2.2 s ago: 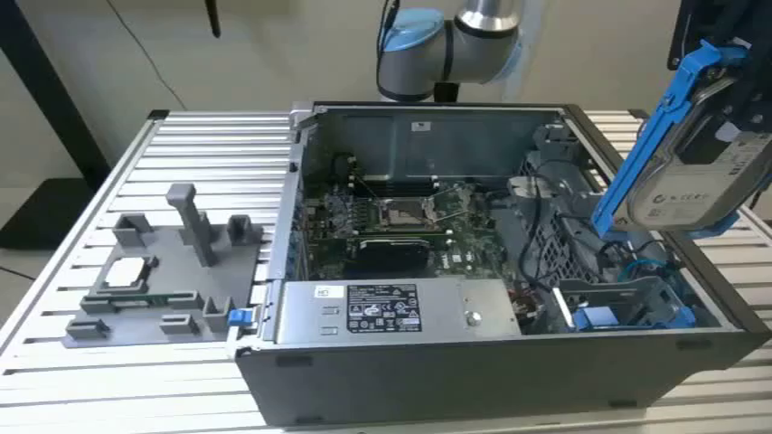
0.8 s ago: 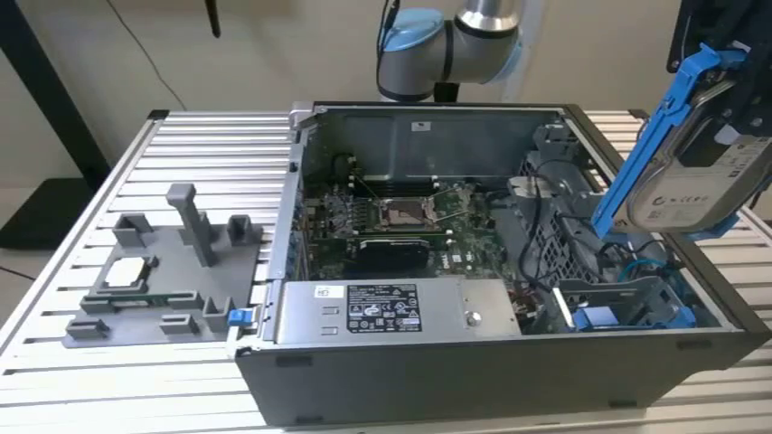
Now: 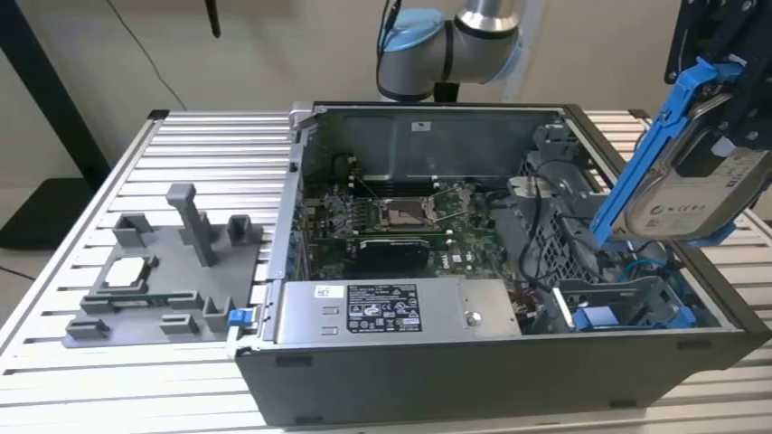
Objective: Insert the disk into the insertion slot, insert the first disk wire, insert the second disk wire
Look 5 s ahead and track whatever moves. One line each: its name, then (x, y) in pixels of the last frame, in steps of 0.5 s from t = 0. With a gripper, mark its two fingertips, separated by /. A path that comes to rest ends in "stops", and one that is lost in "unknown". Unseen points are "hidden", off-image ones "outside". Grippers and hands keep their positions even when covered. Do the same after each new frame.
hard disk in blue caddy: (712, 162) (710, 167) (709, 173) (707, 179) (705, 184) (704, 189) (702, 194) (701, 199) (700, 204) (697, 208) (694, 212)
gripper: (681, 163)/(681, 163) (679, 169)/(679, 169) (678, 175)/(678, 175) (677, 180)/(677, 180) (677, 186)/(677, 186) (676, 191)/(676, 191) (675, 196)/(675, 196) (674, 201)/(674, 201) (673, 206)/(673, 206) (671, 210)/(671, 210) (668, 214)/(668, 214)

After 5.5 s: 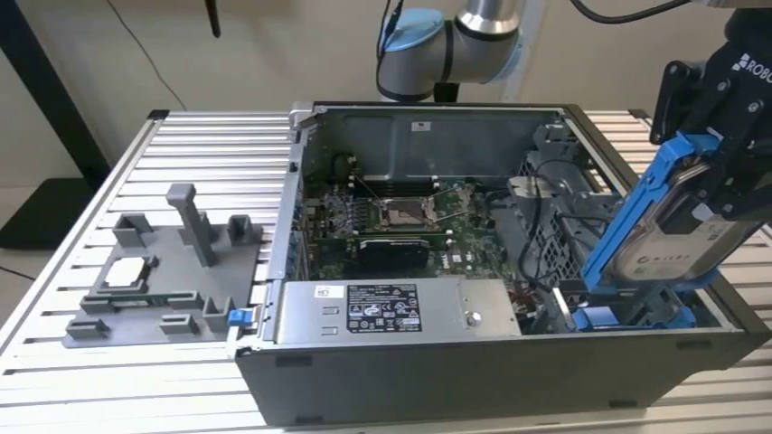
hard disk in blue caddy: (691, 216) (688, 219) (686, 222) (685, 223) (683, 224) (678, 227) (674, 230) (670, 234) (667, 237) (664, 240) (662, 242)
gripper: (666, 217)/(666, 217) (663, 221)/(663, 221) (659, 224)/(659, 224) (659, 224)/(659, 224) (658, 225)/(658, 225) (653, 230)/(653, 230) (650, 232)/(650, 232) (646, 235)/(646, 235) (642, 237)/(642, 237) stops

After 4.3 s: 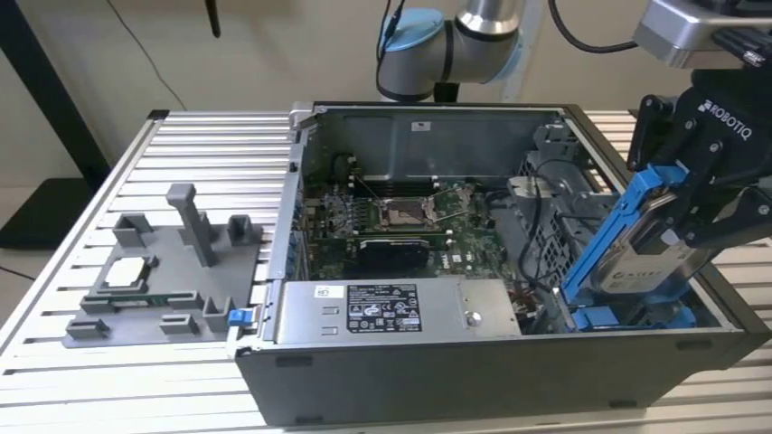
hard disk in blue caddy: (665, 239) (663, 241) (661, 244) (658, 247) (653, 252) (651, 256) (649, 258) (649, 258) (649, 258) (642, 277) (642, 278)
gripper: (640, 238)/(640, 238) (638, 239)/(638, 239) (638, 242)/(638, 242) (635, 245)/(635, 245) (630, 249)/(630, 249) (626, 255)/(626, 255) (625, 256)/(625, 256) (625, 256)/(625, 256) (625, 256)/(625, 256) (609, 212)/(661, 288) (609, 212)/(661, 288)

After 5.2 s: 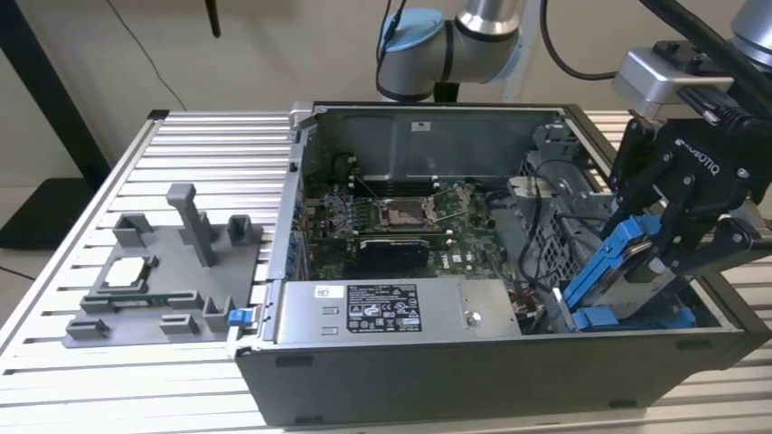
hard disk in blue caddy: (642, 278) (640, 277) (639, 276) (638, 275) (637, 275) (633, 274) (630, 275) (620, 290) (600, 326) (596, 333) (596, 333)
gripper: (609, 212)/(661, 288) (610, 212)/(662, 288) (607, 212)/(659, 288) (605, 211)/(656, 287) (620, 255)/(620, 255) (615, 253)/(615, 253) (613, 254)/(613, 254) (611, 255)/(611, 255) (597, 209)/(643, 286) (604, 195)/(653, 273) (604, 191)/(652, 267)

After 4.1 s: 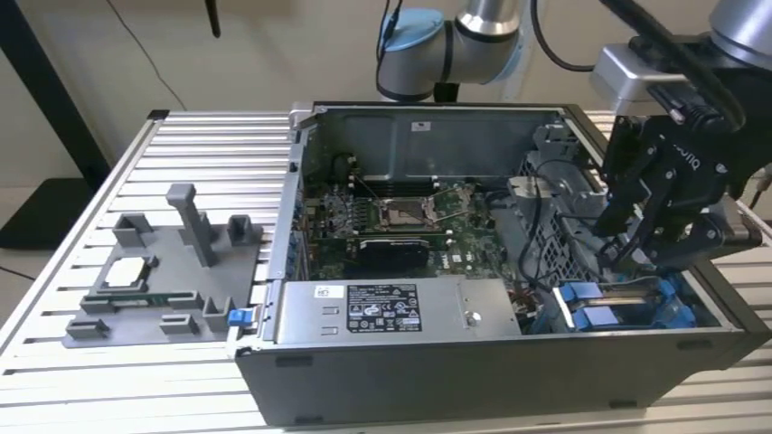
gripper: (599, 206)/(645, 283) (604, 195)/(653, 272) (605, 190)/(653, 265) (608, 184)/(654, 258) (609, 180)/(655, 252) (609, 181)/(653, 251) (607, 183)/(651, 254) (619, 224)/(619, 224) stops

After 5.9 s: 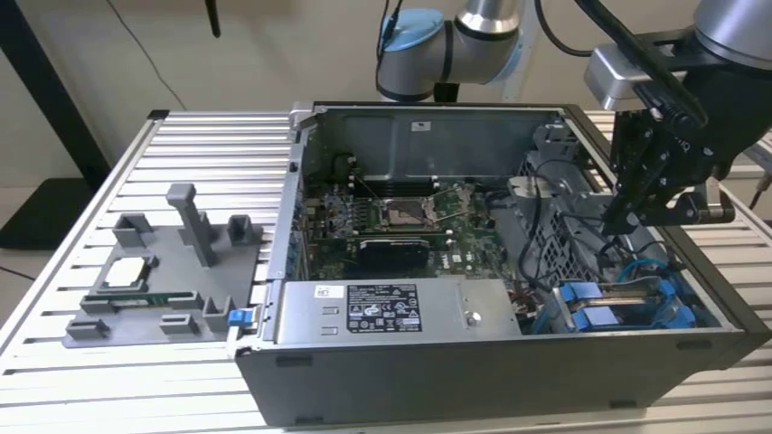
gripper: (618, 223)/(618, 223) (618, 223)/(618, 223) (619, 227)/(619, 227) (624, 230)/(624, 230) (630, 233)/(630, 233) (635, 235)/(635, 235) (639, 238)/(639, 238) (643, 242)/(643, 242) (644, 246)/(644, 246) (645, 250)/(645, 250) (645, 254)/(645, 254)

